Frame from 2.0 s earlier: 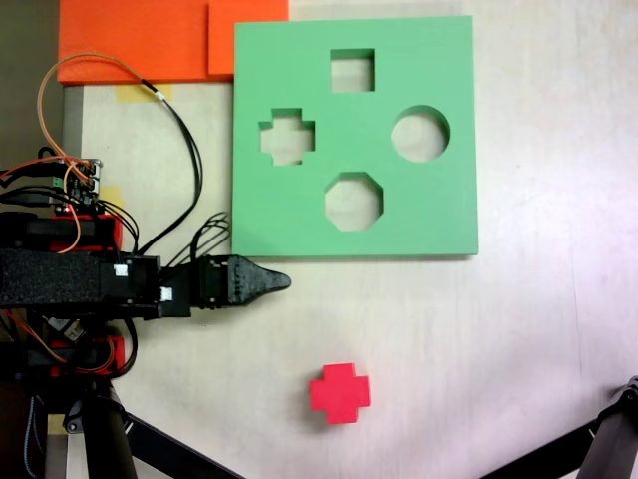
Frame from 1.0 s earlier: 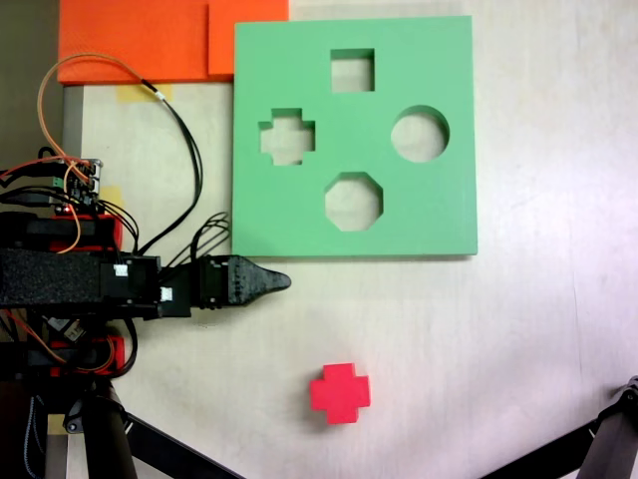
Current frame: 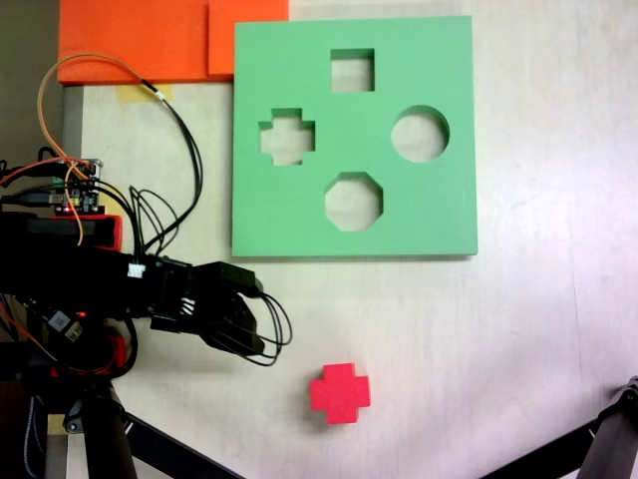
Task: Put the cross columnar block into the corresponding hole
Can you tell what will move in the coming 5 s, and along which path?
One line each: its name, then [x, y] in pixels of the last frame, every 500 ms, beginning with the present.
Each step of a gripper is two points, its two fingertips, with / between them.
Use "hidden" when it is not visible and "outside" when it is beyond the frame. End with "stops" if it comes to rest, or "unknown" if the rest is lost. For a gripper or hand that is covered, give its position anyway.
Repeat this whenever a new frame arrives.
red cross-shaped block: [340, 393] [340, 393] [340, 393] [339, 392] [333, 386] [327, 381] [322, 355] [322, 254] [297, 159] [276, 135] [272, 128]
gripper: [264, 330]/[226, 299] [325, 397]/[247, 313] [358, 415]/[284, 332] [370, 418]/[298, 339] [361, 412]/[299, 342] [334, 395]/[289, 343] [323, 373]/[277, 324] [330, 274]/[270, 242] [315, 175]/[248, 164] [300, 155]/[233, 150] [299, 146]/[233, 142]

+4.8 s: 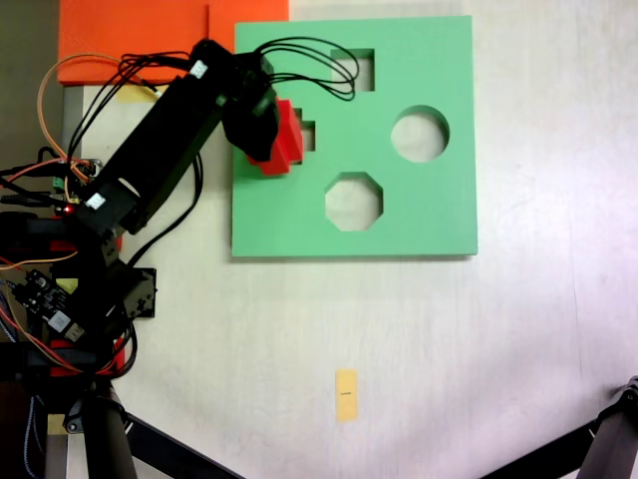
red cross-shaped block: [269, 130] [277, 125] [282, 123] [283, 124] [284, 126] stops
gripper: [297, 148]/[231, 145] [304, 137]/[238, 134] [310, 136]/[245, 133] [312, 137]/[248, 133] [333, 146]/[234, 137] [325, 122]/[216, 131] [355, 216]/[283, 219] [343, 296]/[297, 291] [283, 297]/[235, 294] stops

